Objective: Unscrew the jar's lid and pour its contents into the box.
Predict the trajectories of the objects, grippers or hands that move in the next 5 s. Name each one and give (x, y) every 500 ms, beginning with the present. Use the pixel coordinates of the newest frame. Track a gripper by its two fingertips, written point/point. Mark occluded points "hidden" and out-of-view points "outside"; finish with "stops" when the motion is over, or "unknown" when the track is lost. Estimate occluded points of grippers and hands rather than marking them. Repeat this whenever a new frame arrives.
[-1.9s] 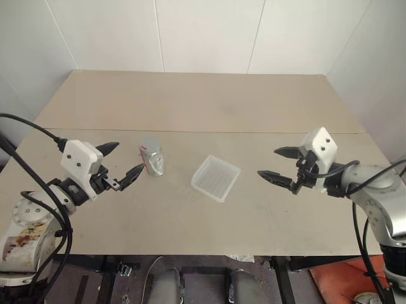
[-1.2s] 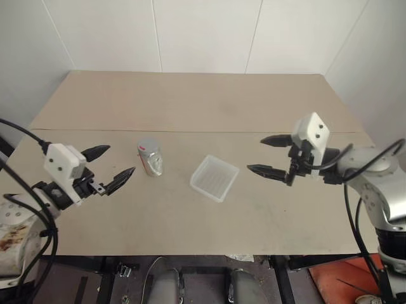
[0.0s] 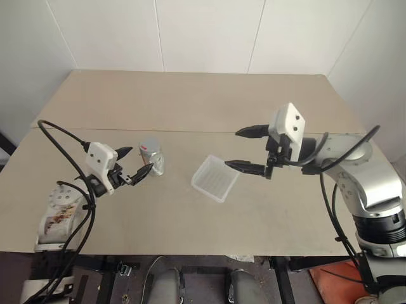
silver jar with red label: (152, 159) (152, 159) (152, 156) (157, 136) (180, 148) (181, 148) (178, 155) (171, 158) (173, 156) (166, 153) (162, 153)
gray lid with red mark: (149, 146) (149, 146) (149, 143) (151, 120) (177, 129) (180, 129) (175, 137) (168, 141) (171, 140) (163, 137) (159, 137)
left gripper: (133, 148)/(154, 163) (145, 142)/(164, 157) (150, 141)/(164, 150) (157, 122)/(171, 133) (184, 134)/(192, 150) (186, 133)/(194, 150) (184, 141)/(190, 161) (178, 144)/(183, 163) (179, 142)/(184, 160) (170, 139)/(177, 158) (168, 139)/(174, 158)
right gripper: (235, 134)/(224, 162) (232, 135)/(222, 164) (231, 134)/(221, 163) (212, 120)/(202, 154) (171, 110)/(156, 139) (172, 116)/(159, 135) (160, 125)/(159, 152) (167, 123)/(165, 154) (163, 119)/(151, 149) (165, 121)/(152, 148) (193, 110)/(178, 134)

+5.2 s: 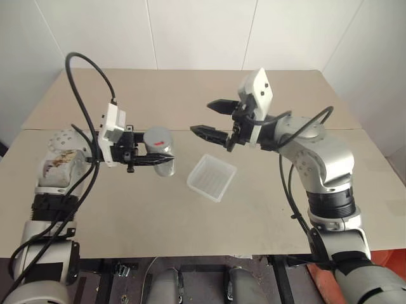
silver jar with red label: (161, 154) (171, 154) (173, 154) (169, 156) (166, 157) (170, 153) (167, 155) (158, 158) (163, 158) stops
gray lid with red mark: (157, 137) (168, 136) (170, 136) (166, 138) (161, 140) (166, 135) (163, 137) (154, 140) (160, 141) (169, 137) (185, 126)
left gripper: (168, 139)/(174, 158) (177, 139)/(183, 157) (179, 139)/(185, 158) (176, 141)/(182, 159) (173, 143)/(179, 161) (177, 140)/(182, 159) (173, 140)/(179, 159) (165, 143)/(172, 161) (170, 143)/(176, 162) stops
right gripper: (207, 105)/(190, 128) (174, 111)/(159, 138) (162, 114)/(148, 141) (169, 108)/(158, 136) (177, 103)/(167, 132) (160, 120)/(151, 150) (161, 117)/(150, 145) (180, 111)/(169, 138) (168, 118)/(158, 149) (166, 117)/(157, 146) (182, 111)/(173, 133)

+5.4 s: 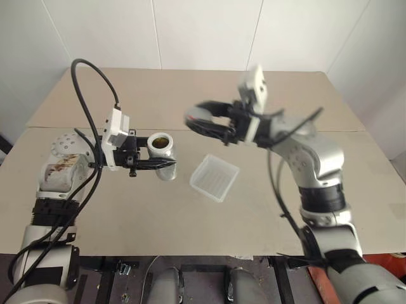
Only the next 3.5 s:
silver jar with red label: (162, 156) (168, 146) (185, 141) (216, 127) (218, 128) (168, 130) (163, 149) (160, 153)
gray lid with red mark: (199, 117) (261, 174) (265, 174) stops
left gripper: (170, 143)/(176, 161) (173, 132)/(182, 148) (195, 127)/(194, 142) (223, 127)/(230, 133) (225, 127)/(232, 134) (167, 116)/(181, 127) (158, 137)/(175, 146) (154, 144)/(174, 158)
right gripper: (194, 106)/(185, 122) (260, 166)/(247, 173) (243, 156)/(232, 174) (240, 156)/(232, 175) (244, 155)/(235, 175) (243, 147)/(232, 171) stops

